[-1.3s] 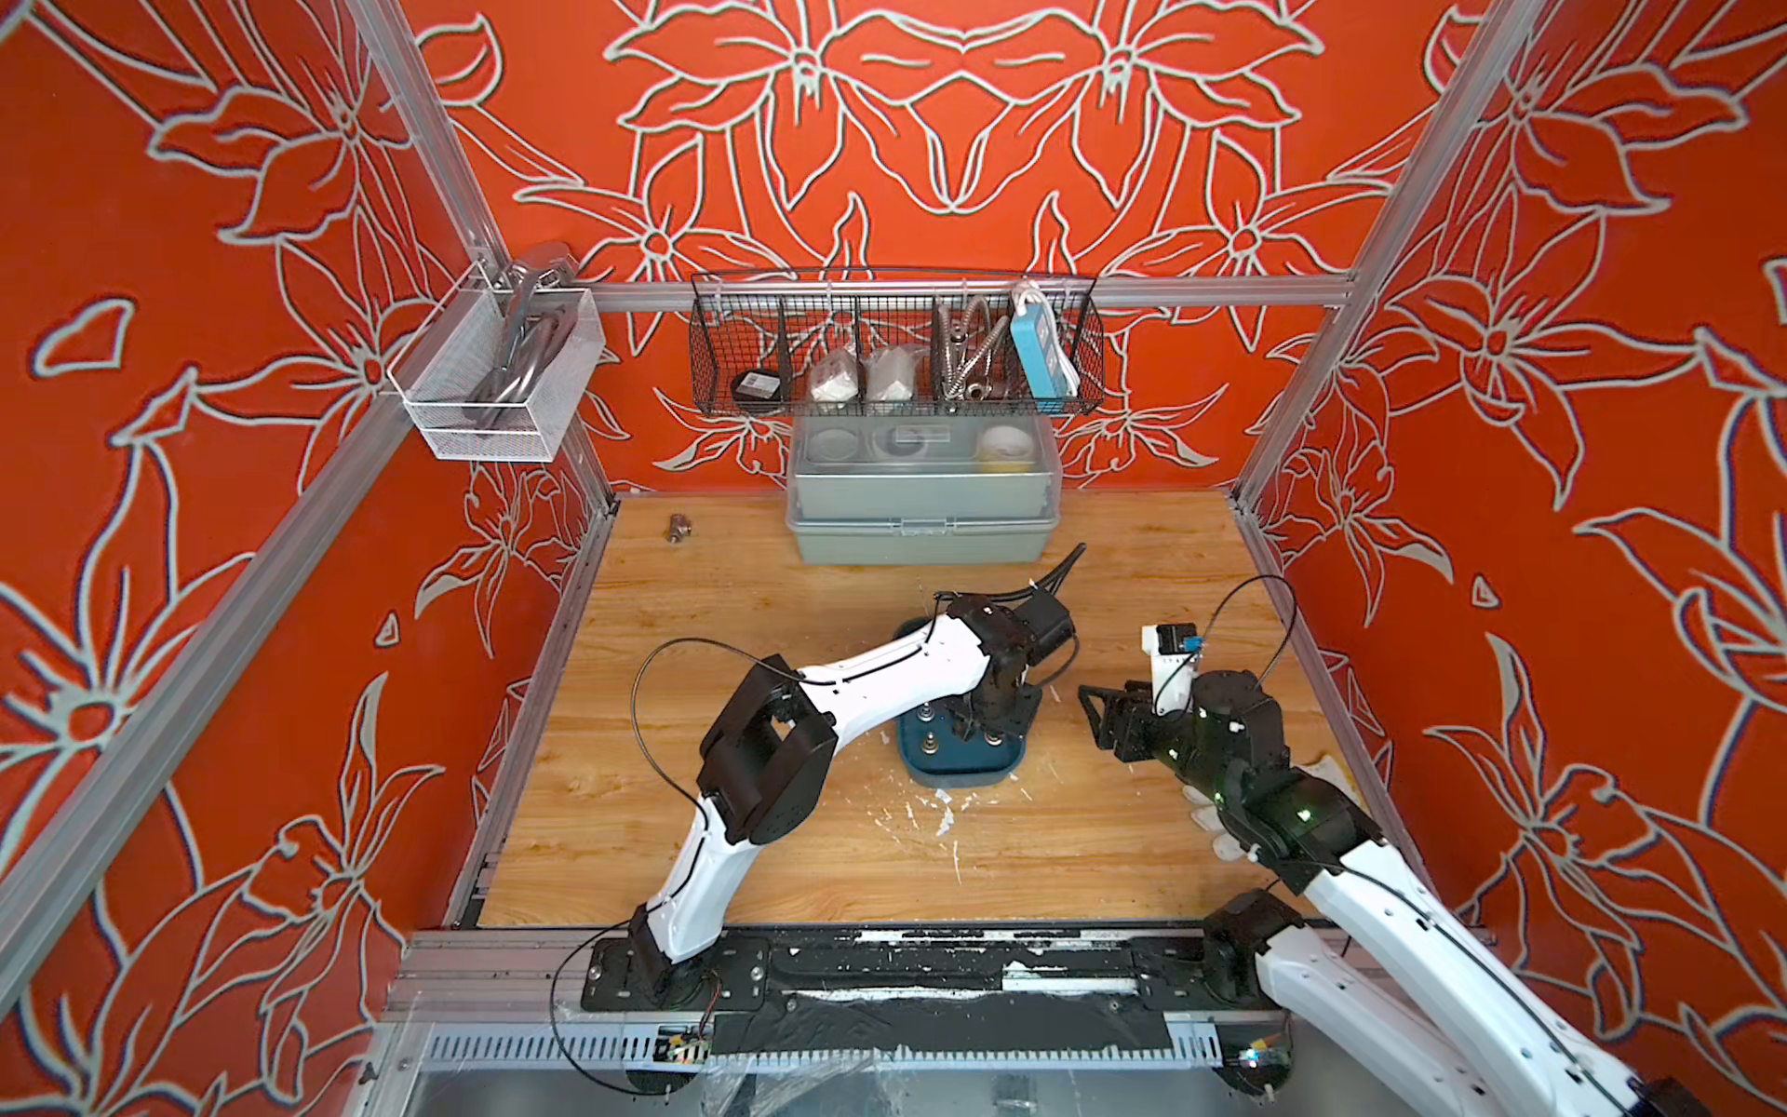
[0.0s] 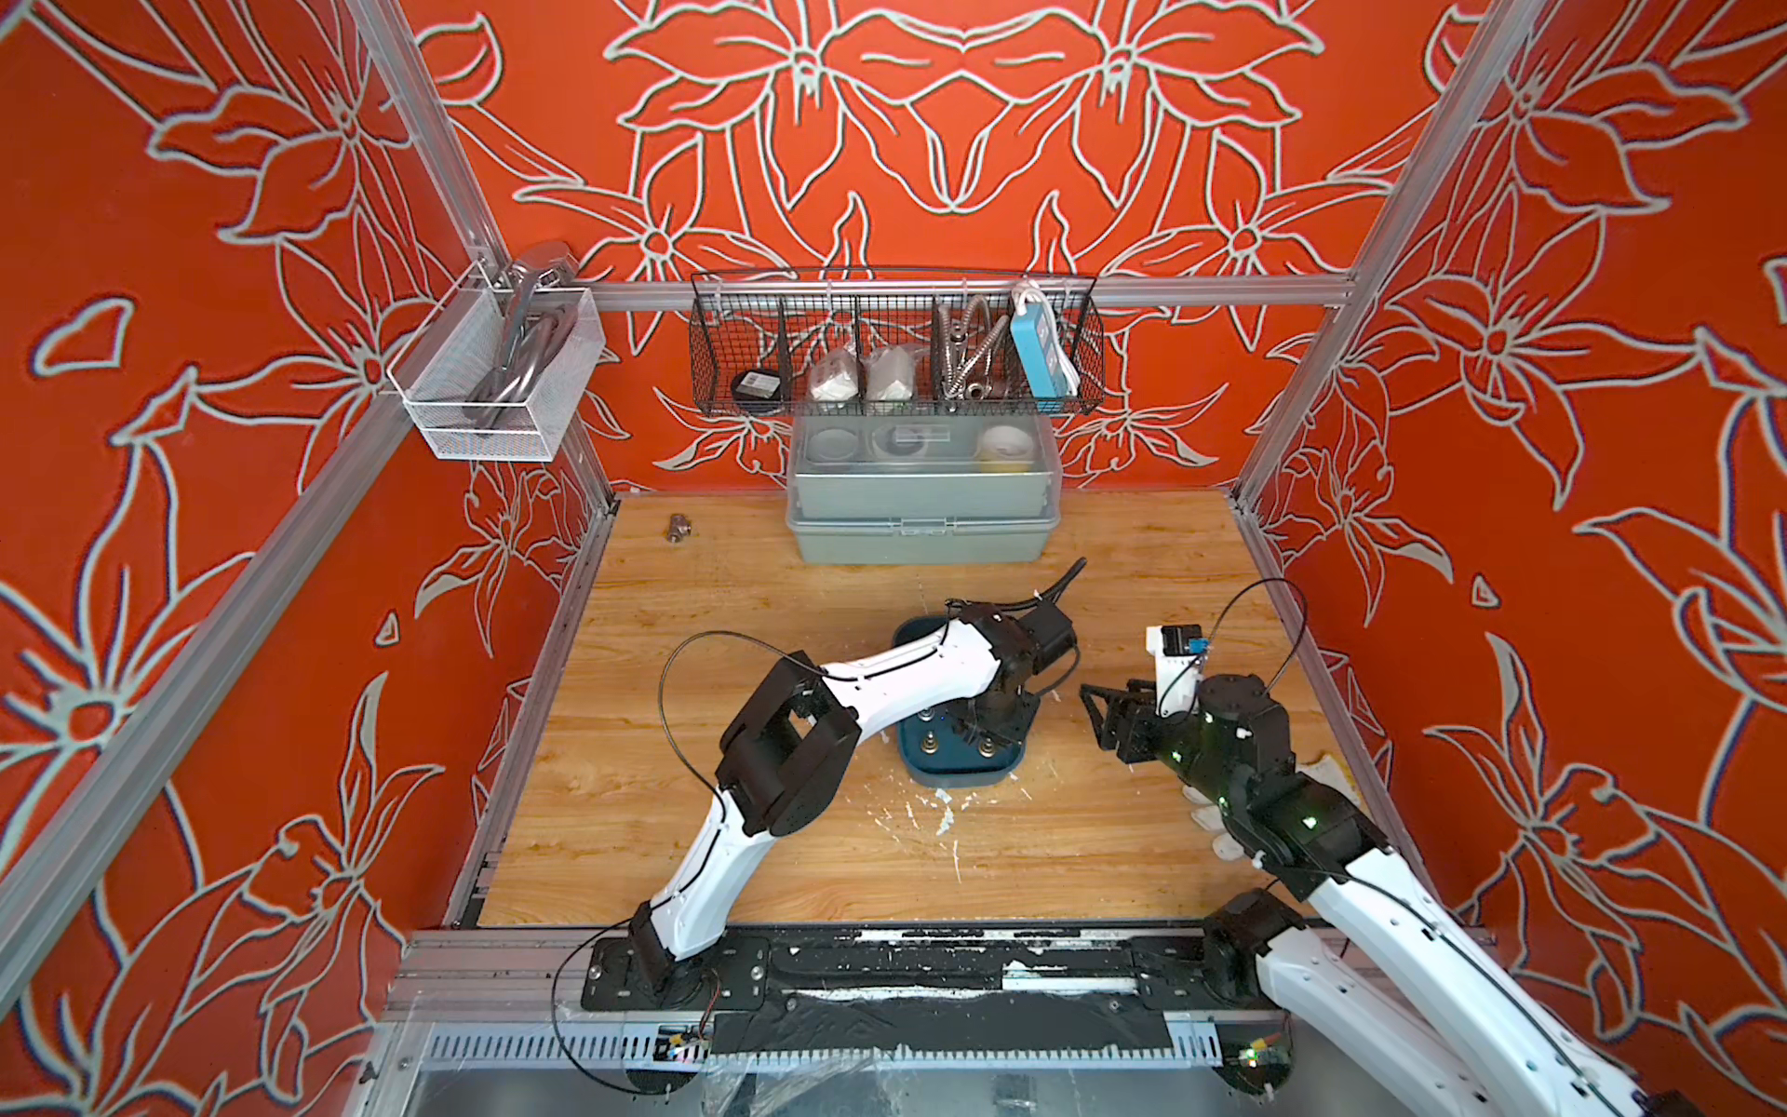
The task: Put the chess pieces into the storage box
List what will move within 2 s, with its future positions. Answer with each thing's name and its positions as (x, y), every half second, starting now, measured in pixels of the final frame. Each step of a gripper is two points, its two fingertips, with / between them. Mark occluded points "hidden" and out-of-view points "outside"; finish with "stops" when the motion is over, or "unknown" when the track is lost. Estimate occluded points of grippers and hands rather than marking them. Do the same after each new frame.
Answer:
left gripper: (969, 737)/(997, 743) (913, 651)/(902, 687) (759, 693)/(759, 723) (734, 667)/(743, 709) (748, 677)/(755, 721)
right gripper: (1081, 687)/(1097, 743) (1100, 665)/(1103, 715) (1108, 653)/(1111, 690) (1145, 626)/(1145, 662) (1149, 637)/(1145, 676)

